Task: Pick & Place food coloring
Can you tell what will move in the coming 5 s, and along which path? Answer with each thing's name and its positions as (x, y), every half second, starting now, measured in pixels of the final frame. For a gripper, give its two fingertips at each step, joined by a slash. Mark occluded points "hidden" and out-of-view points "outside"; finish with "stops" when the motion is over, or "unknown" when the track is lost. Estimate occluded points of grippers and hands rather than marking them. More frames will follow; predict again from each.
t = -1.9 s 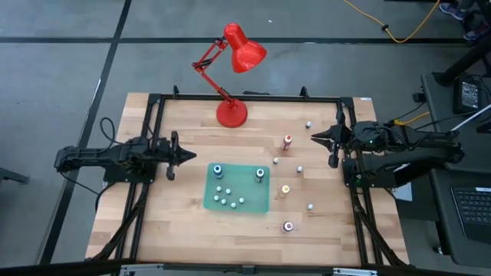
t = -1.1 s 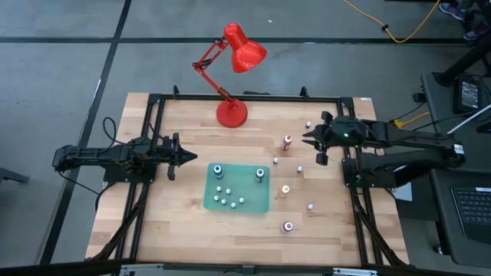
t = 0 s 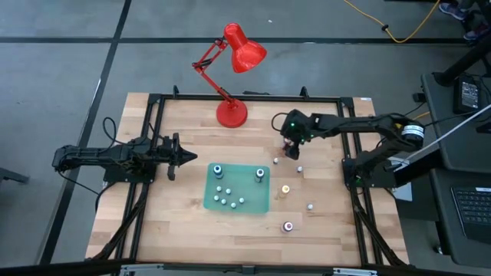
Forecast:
red food coloring bottle: (287, 143) (278, 142) (270, 142) (261, 142) (247, 154) (232, 166) hidden hidden hidden (229, 169) (229, 169)
robot's right gripper: (282, 149)/(286, 136) (285, 146)/(287, 140) (281, 141)/(282, 134) (261, 146)/(260, 138) (237, 157)/(235, 149) (230, 171)/(229, 163) (231, 176)/(230, 169) (227, 176)/(226, 168) (229, 176)/(228, 167) (238, 162)/(238, 151) (275, 171)/(274, 159)

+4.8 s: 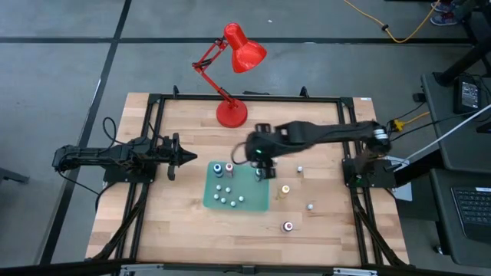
purple food coloring bottle: (287, 227) (287, 227) (287, 227) (287, 227) (287, 227) (287, 227) (287, 227) (288, 227) hidden (272, 186) (264, 180)
robot's right gripper: (255, 161)/(254, 150) (303, 209)/(300, 197) (309, 238)/(307, 226) (297, 238)/(292, 221) (292, 236)/(286, 220) (290, 235)/(284, 220) (287, 230)/(283, 220) (289, 232)/(285, 224) (292, 210)/(287, 203) (275, 190)/(269, 184) (256, 177)/(249, 172)

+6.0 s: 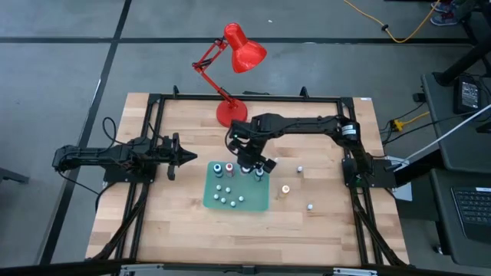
robot's right gripper: (248, 173)/(242, 168) (246, 174)/(239, 170) (248, 175)/(242, 171) (246, 175)/(239, 170) (241, 162)/(233, 154) (264, 168)/(258, 159) (284, 183)/(281, 170) (309, 178)/(306, 166) (299, 192)/(295, 176) (292, 199)/(286, 184) (286, 201)/(281, 187)

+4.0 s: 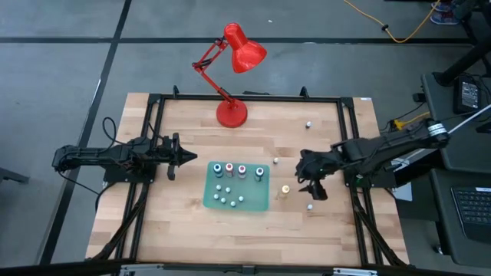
yellow food coloring bottle: (284, 192) (284, 192) (284, 192) (284, 191) (284, 190) hidden (256, 184) (252, 182) (249, 178) stops
robot's right gripper: (299, 192)/(295, 176) (292, 199)/(286, 184) (286, 201)/(281, 187) (283, 194)/(281, 187) (284, 196)/(281, 189) (276, 188)/(272, 181) (260, 189)/(255, 182) (252, 188)/(248, 182) (248, 182)/(244, 176) (249, 180)/(245, 174) (248, 178)/(245, 171)

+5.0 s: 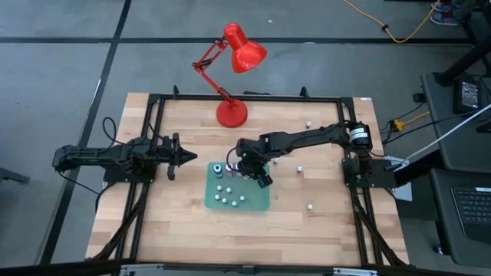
robot's right gripper: (248, 178)/(245, 171) (249, 178)/(245, 170) (250, 174)/(246, 166) (256, 159)/(252, 150) (280, 155)/(280, 145) (290, 151)/(290, 141) (287, 158)/(285, 144) (279, 164)/(277, 151) (275, 166)/(273, 154) (275, 163)/(274, 157) (279, 162)/(278, 159)

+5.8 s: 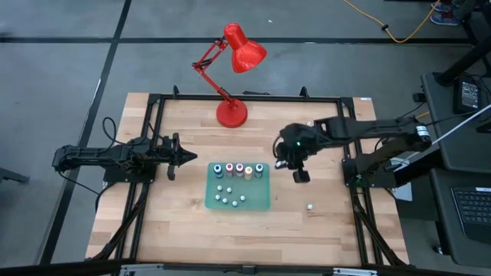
small white cap: (278, 164) hidden hidden hidden hidden hidden hidden (259, 200) stops
robot's right gripper: (278, 168)/(277, 164) (267, 190)/(266, 185) (260, 197)/(259, 193) (257, 201)/(256, 197) (259, 203)/(258, 199) (259, 204)/(258, 198) (260, 201)/(258, 192) (273, 172)/(272, 161) (297, 129)/(301, 119) (304, 119)/(309, 113) (305, 120)/(314, 112)

